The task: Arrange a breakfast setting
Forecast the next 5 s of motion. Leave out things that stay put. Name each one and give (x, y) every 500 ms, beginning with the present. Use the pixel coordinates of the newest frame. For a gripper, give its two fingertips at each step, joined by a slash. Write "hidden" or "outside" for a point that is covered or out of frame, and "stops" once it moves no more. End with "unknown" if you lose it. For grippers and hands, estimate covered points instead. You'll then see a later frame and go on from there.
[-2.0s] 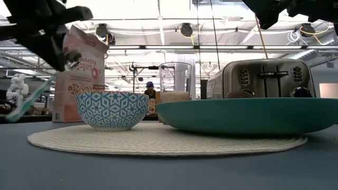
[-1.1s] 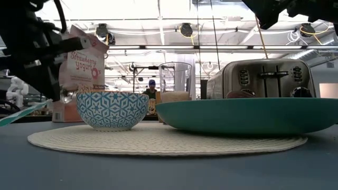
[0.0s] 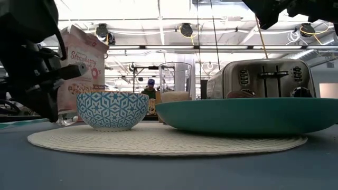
robot's left gripper: (54, 120)/(55, 120) (48, 126)/(54, 125) (40, 127)/(57, 123) (44, 104)/(60, 102) (102, 49)/(110, 44) (112, 7)/(115, 3) (95, 27)/(97, 23) (86, 45)/(86, 40) (83, 57)/(82, 52) (85, 48)/(83, 46) (86, 51)/(86, 51)

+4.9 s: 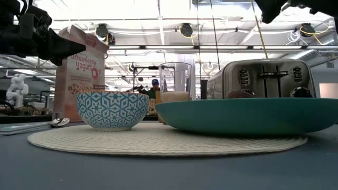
robot's left gripper: (86, 50)/(86, 50) (86, 60)/(86, 60) stops
robot's right gripper: outside outside (265, 7)/(252, 30) (265, 27)/(252, 45) (263, 46)/(252, 60) (268, 48)/(255, 61) (268, 57)/(255, 63) (266, 46)/(254, 54) stops

